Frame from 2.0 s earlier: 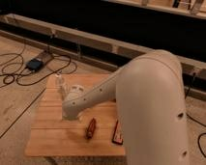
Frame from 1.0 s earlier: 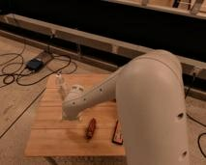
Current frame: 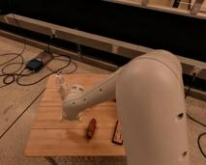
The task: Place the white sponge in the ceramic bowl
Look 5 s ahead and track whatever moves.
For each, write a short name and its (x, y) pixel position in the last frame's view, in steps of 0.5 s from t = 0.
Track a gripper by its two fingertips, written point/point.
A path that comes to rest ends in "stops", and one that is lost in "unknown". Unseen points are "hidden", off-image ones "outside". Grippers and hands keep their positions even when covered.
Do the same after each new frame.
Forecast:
robot's right gripper: (60, 122)/(80, 122) (60, 122)/(80, 122) (61, 120)/(81, 120) (69, 105)/(87, 107) (72, 93)/(89, 97) (77, 91)/(92, 97) (80, 94)/(94, 101) (83, 95)/(97, 101) (84, 95)/(98, 102) (86, 96)/(98, 102) (90, 99)/(93, 100)

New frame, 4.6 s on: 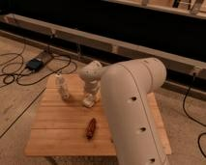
white sponge: (90, 100) (90, 99) (89, 98) (89, 97) (91, 95) (95, 93) (97, 94) (103, 91) (109, 87) (115, 84) (118, 83)
robot's right gripper: (86, 96)/(98, 101) (91, 99)/(92, 100) (91, 96)/(92, 97) (91, 96)/(92, 97) (92, 95)/(94, 95) (97, 93)/(99, 93) (99, 92)/(101, 92) (106, 89)/(107, 89) (111, 85)/(112, 85) (118, 82)/(119, 83) (120, 80)/(124, 82)

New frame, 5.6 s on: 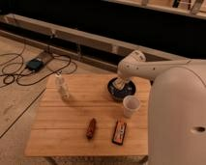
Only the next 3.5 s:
white sponge: (120, 83) (120, 85) (122, 89) stops

